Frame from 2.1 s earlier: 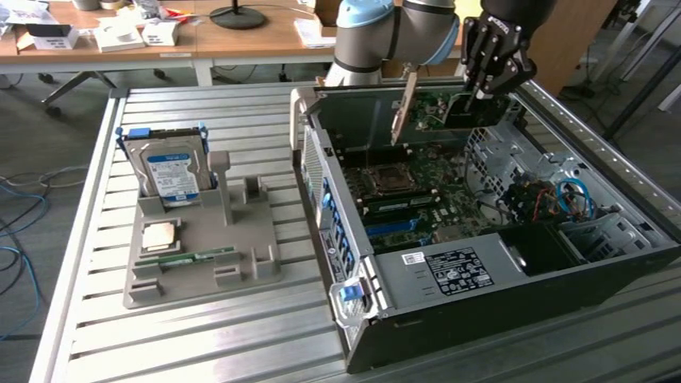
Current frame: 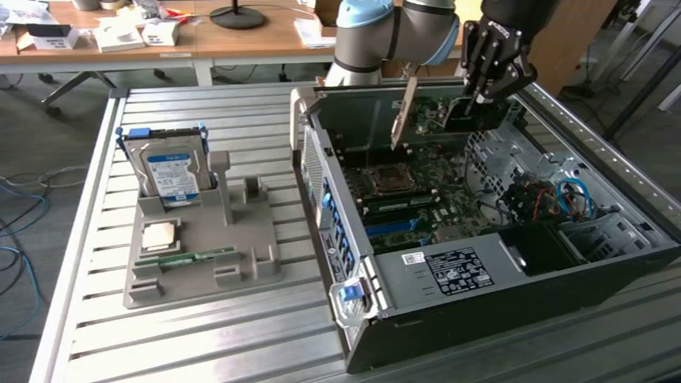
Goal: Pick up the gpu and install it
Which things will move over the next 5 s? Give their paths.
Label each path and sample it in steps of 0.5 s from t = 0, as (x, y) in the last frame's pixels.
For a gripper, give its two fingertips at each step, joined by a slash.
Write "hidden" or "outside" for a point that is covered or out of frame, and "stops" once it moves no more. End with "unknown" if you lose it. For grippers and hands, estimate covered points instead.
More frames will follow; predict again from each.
green graphics card: (452, 113) (451, 115) (451, 117) (450, 119) (450, 119) (449, 120) (448, 121) (447, 122) (446, 124) stops
gripper: (448, 124)/(453, 133) (446, 127)/(451, 136) (445, 130)/(450, 138) (445, 130)/(449, 139) (445, 131)/(449, 139) (442, 131)/(446, 139) (438, 131)/(443, 140) (438, 132)/(442, 140) (439, 134)/(444, 142) (441, 137)/(446, 146) (444, 140)/(449, 149)

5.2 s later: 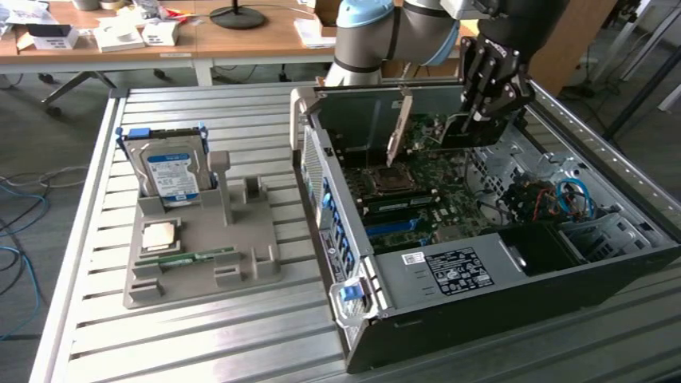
green graphics card: (448, 130) (448, 130) (447, 131) (444, 133) (441, 135) (440, 138) (438, 140) (437, 144) (436, 147) stops
gripper: (444, 142)/(449, 151) (445, 142)/(450, 151) (442, 142)/(447, 151) (439, 143)/(444, 152) (437, 145)/(442, 154) (434, 149)/(439, 158) (432, 153)/(437, 162) (431, 156)/(435, 165) stops

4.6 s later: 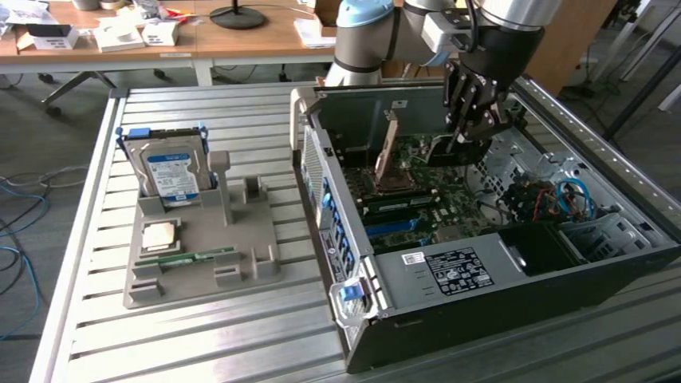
green graphics card: (434, 150) (434, 150) (434, 151) (432, 154) (431, 157) (430, 160) (429, 162) (428, 164) stops
gripper: (428, 160)/(433, 169) (428, 161)/(433, 170) (427, 163)/(431, 172) (426, 165)/(430, 174) (425, 168)/(429, 177) (423, 171)/(427, 180) (422, 173)/(426, 182) (421, 175)/(425, 184) stops

